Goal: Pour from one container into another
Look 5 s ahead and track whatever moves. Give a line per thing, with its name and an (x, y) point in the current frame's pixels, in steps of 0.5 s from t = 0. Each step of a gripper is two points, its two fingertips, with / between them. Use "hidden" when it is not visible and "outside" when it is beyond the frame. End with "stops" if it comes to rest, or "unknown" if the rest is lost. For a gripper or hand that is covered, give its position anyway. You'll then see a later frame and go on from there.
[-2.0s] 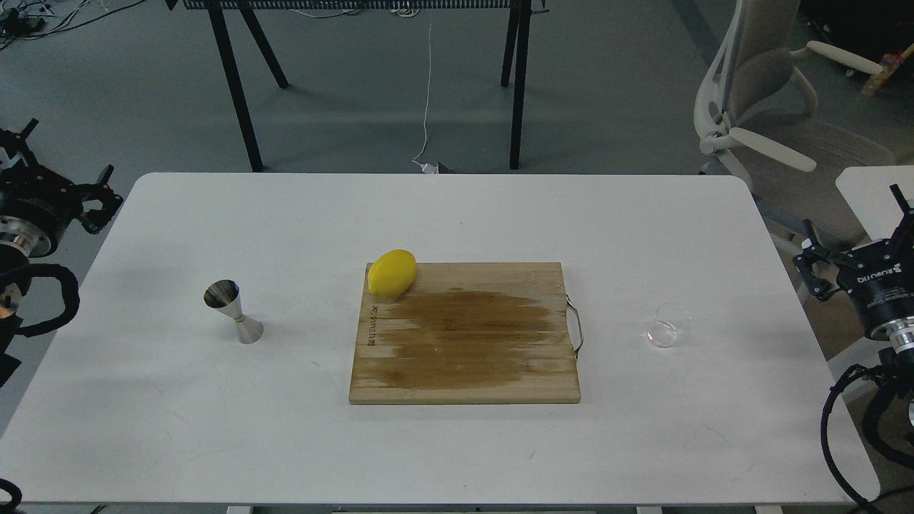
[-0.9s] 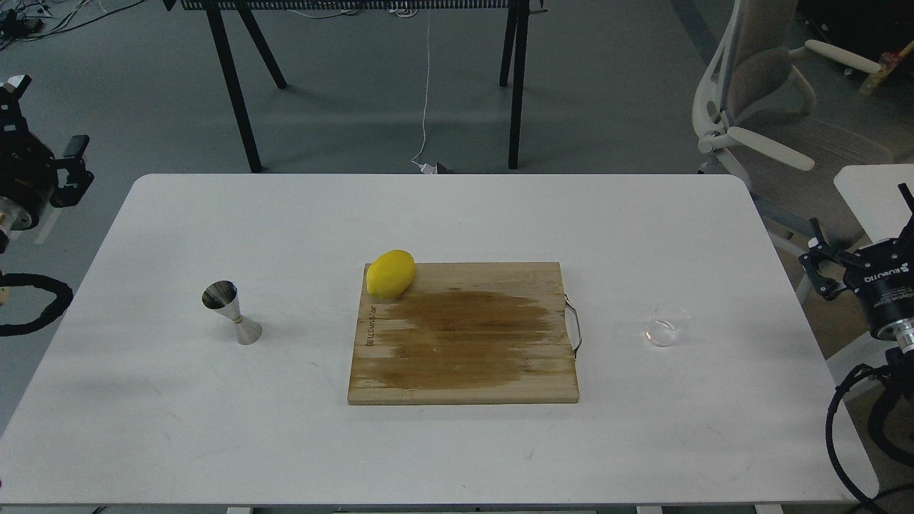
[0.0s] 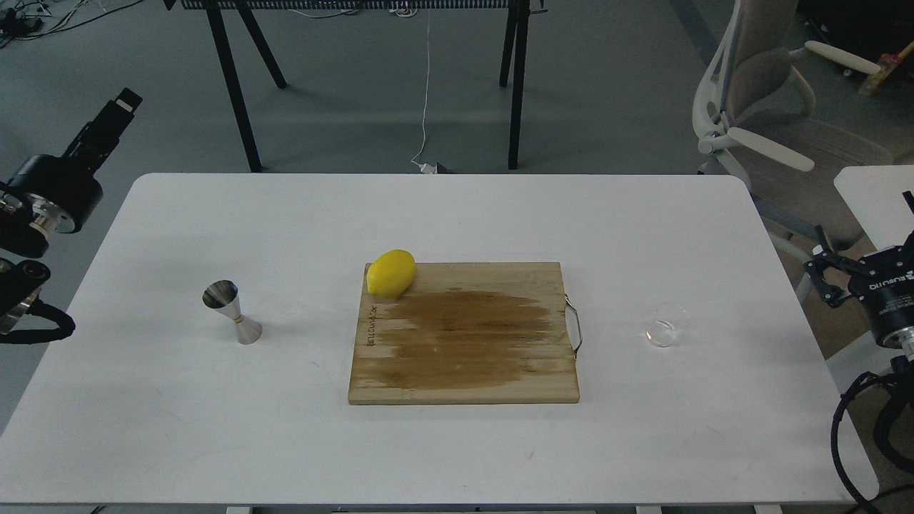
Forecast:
steel jigger: (233, 311) (233, 311) (233, 311) (233, 311) (233, 311) (233, 311) (234, 311) (261, 234) (406, 204) (477, 244) (470, 282)
robot's left gripper: (135, 99)/(102, 123) (172, 269)/(122, 261) (206, 354)/(161, 351) (226, 343)/(182, 344) (249, 324)/(206, 325) (268, 310)/(228, 312) (264, 298)/(252, 299) (277, 256)/(275, 256) (398, 156)/(396, 156) (539, 253)/(536, 252) (497, 289)/(491, 286)
robot's right gripper: (908, 197)/(826, 227) (912, 214)/(832, 243) (909, 219)/(830, 248) (909, 226)/(830, 254) (911, 225)/(832, 254) (911, 225)/(832, 254) (912, 230)/(833, 259) (913, 233)/(834, 261) outside/(843, 268) outside/(854, 284) outside/(851, 284)

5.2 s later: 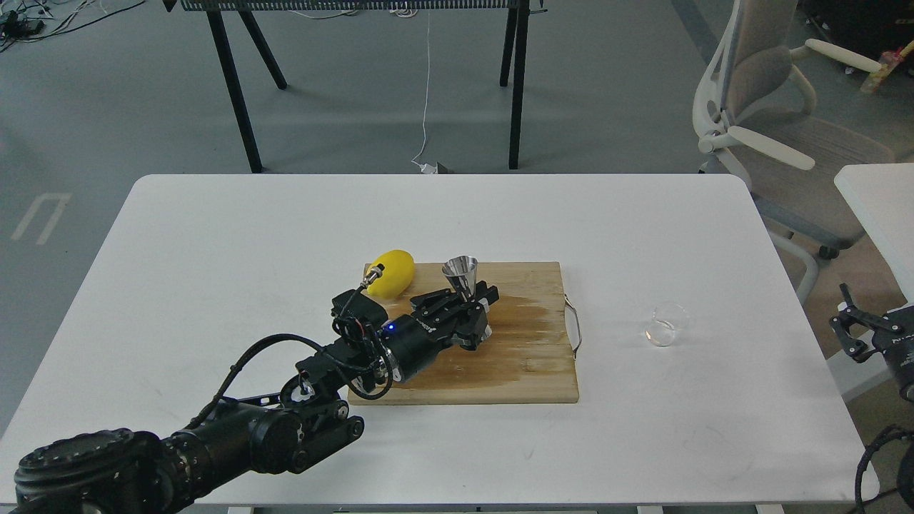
steel jigger: (467, 298) (466, 314) (464, 325) (470, 330) stops
robot's left gripper: (501, 295)/(485, 287) (500, 304)/(483, 296) (501, 316)/(474, 302) (502, 328)/(465, 308) (499, 340)/(462, 320) (498, 346)/(460, 326) (499, 351)/(460, 331) (498, 356)/(459, 336) (477, 348)/(439, 330) (392, 324)/(355, 308) (285, 214)/(262, 233)
robot's right gripper: outside/(851, 284) outside/(854, 286) outside/(853, 286) outside/(853, 287) outside/(852, 288) outside/(852, 288) outside/(853, 291) outside/(851, 291) outside/(853, 291) outside/(855, 293) outside/(875, 271)

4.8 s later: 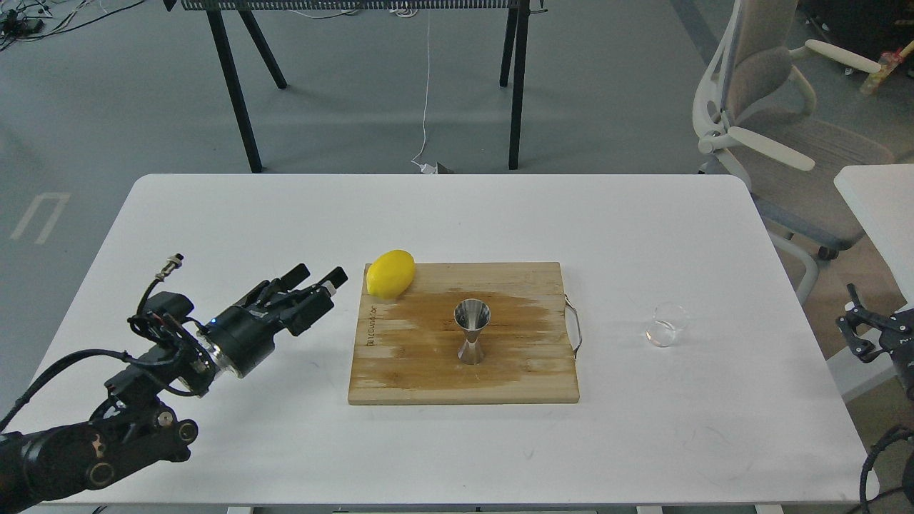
robot's left gripper: (343, 275)/(308, 270) (222, 195)/(234, 245) (14, 199)/(71, 243) (41, 211)/(95, 253) (32, 219)/(85, 261) (33, 221)/(85, 263) (32, 227)/(84, 269) (28, 238)/(80, 279) (32, 242)/(83, 283) stops
robot's right gripper: outside/(859, 284) outside/(858, 265) (888, 377)/(812, 388) (843, 377)/(770, 390) (751, 352)/(686, 367) (732, 344)/(670, 352) (720, 346)/(661, 352) (715, 335)/(657, 340) (706, 333)/(650, 337) (700, 321)/(651, 324) (681, 321)/(657, 323)

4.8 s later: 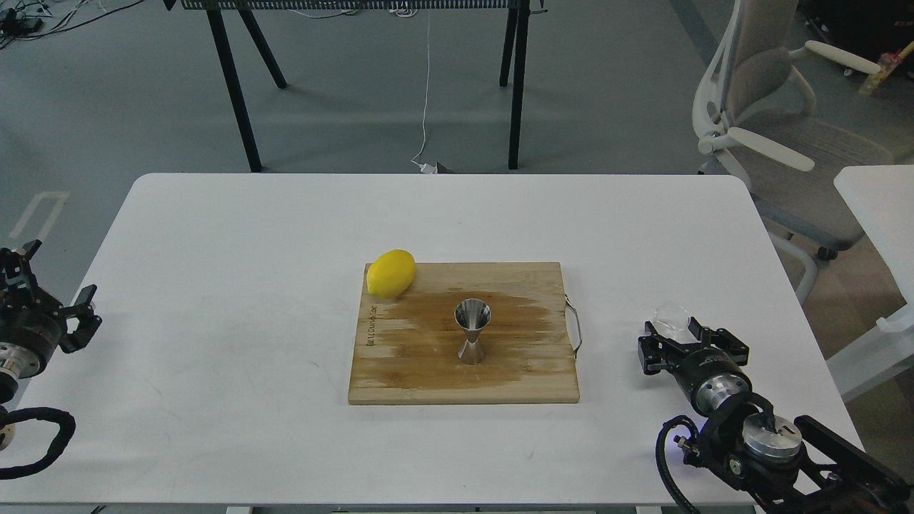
small clear glass cup: (668, 326) (668, 320) (619, 193) (534, 211) (490, 237) (480, 263) (479, 275) stops
robot's right gripper: (686, 321)/(657, 324) (676, 317)/(656, 319) (625, 185)/(604, 196) (523, 176)/(511, 197) (484, 221)/(481, 242) (476, 246)/(476, 265) (482, 252)/(484, 271) (480, 262)/(483, 280) stops

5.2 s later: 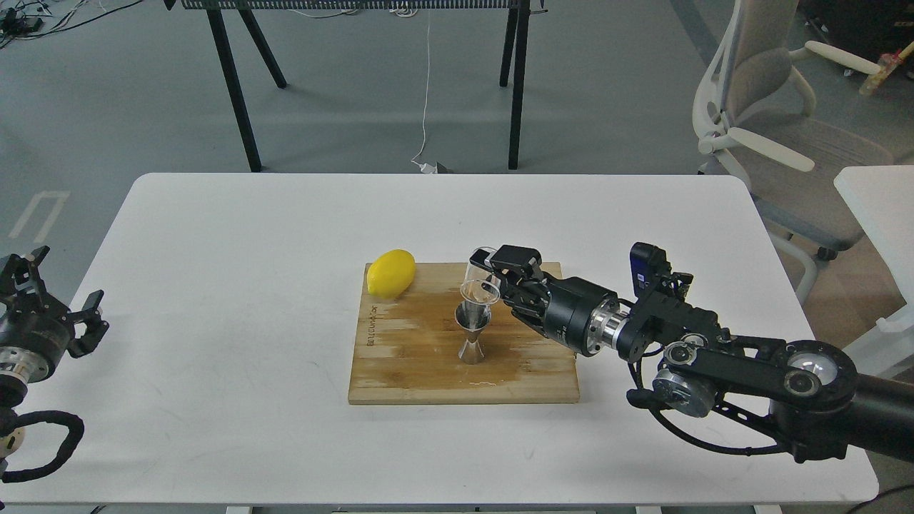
small clear glass cup: (483, 277) (481, 278) (480, 278) (477, 278) (476, 280) (477, 277) (558, 293) (641, 310) (700, 327) (695, 334) (693, 337)
robot's left gripper: (45, 252)/(94, 292) (45, 252)/(94, 292) (45, 252)/(94, 292) (45, 252)/(94, 292) (46, 252)/(95, 292) (45, 252)/(94, 292) (45, 255)/(94, 295) (46, 263)/(95, 303) (55, 266)/(103, 305) (43, 272)/(91, 311) (43, 272)/(91, 311)
robot's right gripper: (477, 259)/(483, 275) (475, 259)/(483, 274) (470, 260)/(479, 275) (468, 264)/(478, 277) (465, 267)/(477, 279) (468, 263)/(479, 276) (509, 199)/(504, 222) (696, 254)/(672, 258) (712, 327)/(687, 326) (711, 340)/(678, 338) (714, 337)/(671, 335)

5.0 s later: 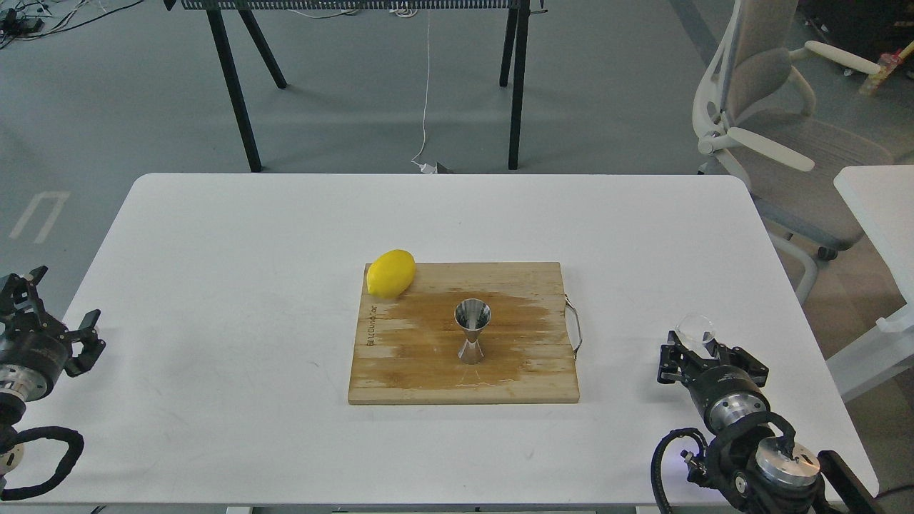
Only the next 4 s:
robot's right gripper: (714, 337)/(671, 335) (720, 341)/(664, 338) (720, 340)/(663, 338) (721, 343)/(663, 340) (720, 342)/(662, 339) (720, 341)/(661, 339) (731, 328)/(670, 327) (776, 197)/(705, 230) (774, 188)/(700, 219)

